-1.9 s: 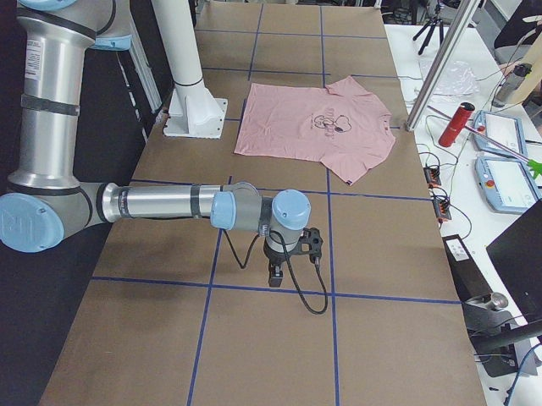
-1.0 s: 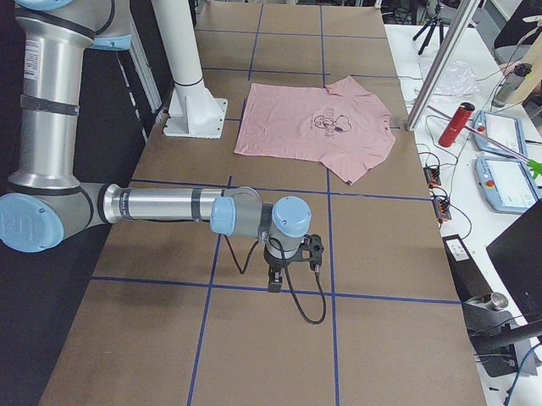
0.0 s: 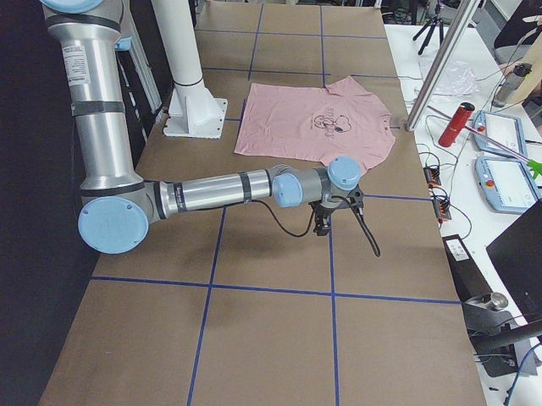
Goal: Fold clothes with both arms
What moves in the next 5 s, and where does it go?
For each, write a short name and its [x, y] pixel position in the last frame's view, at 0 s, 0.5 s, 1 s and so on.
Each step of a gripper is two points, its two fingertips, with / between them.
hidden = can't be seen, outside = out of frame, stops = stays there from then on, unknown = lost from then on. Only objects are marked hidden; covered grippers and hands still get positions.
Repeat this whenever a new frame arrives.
robot's right gripper: [311, 205]/[316, 230] [337, 182]/[336, 203] [348, 177]/[346, 194] [350, 173]/[347, 186] [351, 176]/[349, 186] [350, 179]/[349, 187] [351, 180]/[351, 181] [353, 156]/[352, 157] [354, 147]/[354, 147] [354, 146]/[353, 150] [355, 130]/[353, 145]

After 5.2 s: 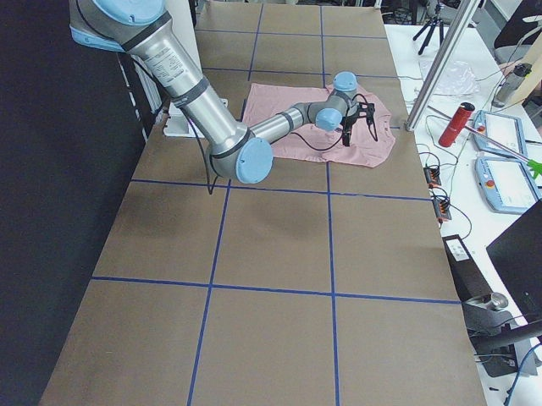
robot's left gripper: outside/[304, 1] [323, 23]/[321, 27] [335, 51]/[334, 57] [342, 69]/[342, 76] [346, 73]/[346, 80] [349, 77]/[349, 82] [350, 80]/[350, 80] [351, 86]/[351, 86] [349, 99]/[349, 99] [354, 99]/[355, 99] [356, 96]/[356, 96]
robot's right gripper: [349, 129]/[347, 146] [325, 134]/[322, 153] [315, 138]/[313, 158] [313, 140]/[310, 160] [311, 140]/[308, 160] stops

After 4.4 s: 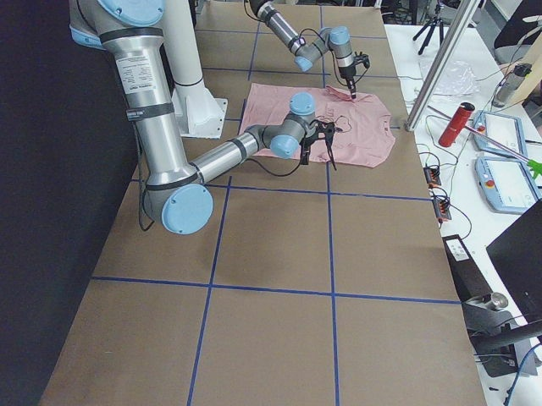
robot's left gripper: [353, 99]/[353, 99] [357, 97]/[357, 97] [353, 94]/[354, 94] [351, 90]/[355, 94] [332, 79]/[335, 82] [321, 73]/[324, 76] [321, 73]/[323, 76] [321, 73]/[323, 76] [321, 73]/[324, 76] [320, 72]/[323, 75] [294, 67]/[297, 70]
robot's right gripper: [309, 144]/[306, 163] [309, 143]/[306, 162] [309, 141]/[307, 161] [309, 142]/[306, 161] [294, 130]/[287, 148] [250, 134]/[241, 150] [238, 139]/[227, 151] [238, 146]/[230, 154] [240, 149]/[233, 155] [238, 150]/[238, 151] [239, 146]/[238, 146]

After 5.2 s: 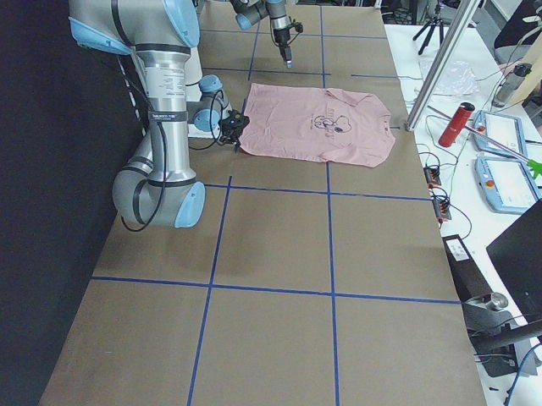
robot's left gripper: [279, 69]/[282, 72] [255, 80]/[258, 85] [252, 82]/[256, 87] [253, 84]/[255, 88] [254, 86]/[254, 87] [254, 85]/[254, 86] [253, 83]/[253, 83] [239, 74]/[239, 74] [236, 68]/[236, 68] [268, 63]/[268, 63] [310, 58]/[311, 58]
robot's right gripper: [239, 146]/[239, 146] [239, 145]/[239, 146] [239, 145]/[239, 146] [239, 145]/[239, 146] [239, 145]/[239, 146] [239, 145]/[239, 146] [239, 146]/[238, 146] [231, 143]/[230, 144] [232, 134]/[231, 134] [268, 128]/[268, 129] [313, 138]/[313, 138]

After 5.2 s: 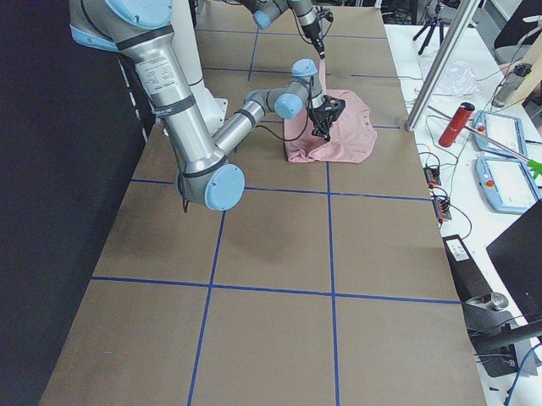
robot's left gripper: [322, 60]/[323, 60] [344, 69]/[344, 70] [350, 79]/[350, 79] [351, 82]/[351, 82] [349, 84]/[349, 84] stops
robot's right gripper: [328, 140]/[327, 140] [357, 144]/[356, 144] [360, 154]/[360, 154] [359, 156]/[359, 156] [359, 158]/[358, 158] [363, 158]/[363, 158] [364, 162]/[364, 162] [362, 158]/[357, 167] [328, 152]/[319, 168] [305, 153]/[295, 166] [305, 153]/[296, 164]

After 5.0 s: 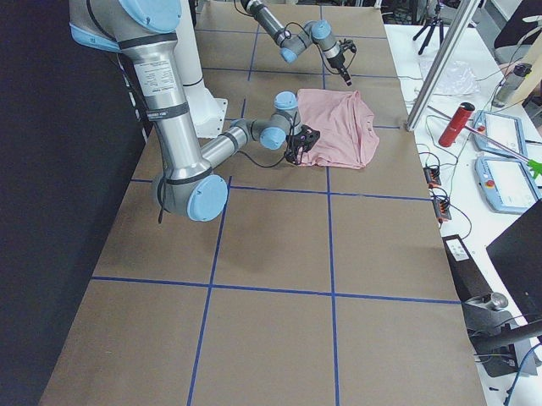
pink printed T-shirt: [335, 129] [335, 129] [318, 135] [291, 144] [282, 145] [273, 147] stops
robot's left gripper: [346, 82]/[349, 86] [346, 82]/[349, 86] [346, 82]/[349, 86] [340, 84]/[343, 88] [320, 88]/[322, 91] [281, 99]/[284, 102] [273, 102]/[276, 107] [275, 103]/[278, 107] [280, 105]/[280, 105] [288, 101]/[288, 101] [289, 100]/[289, 100]
robot's right gripper: [305, 153]/[296, 164] [301, 161]/[300, 162] [288, 158]/[288, 159] [236, 141]/[236, 142] [207, 130]/[203, 136] [232, 123]/[219, 138] [243, 125]/[229, 140] stops

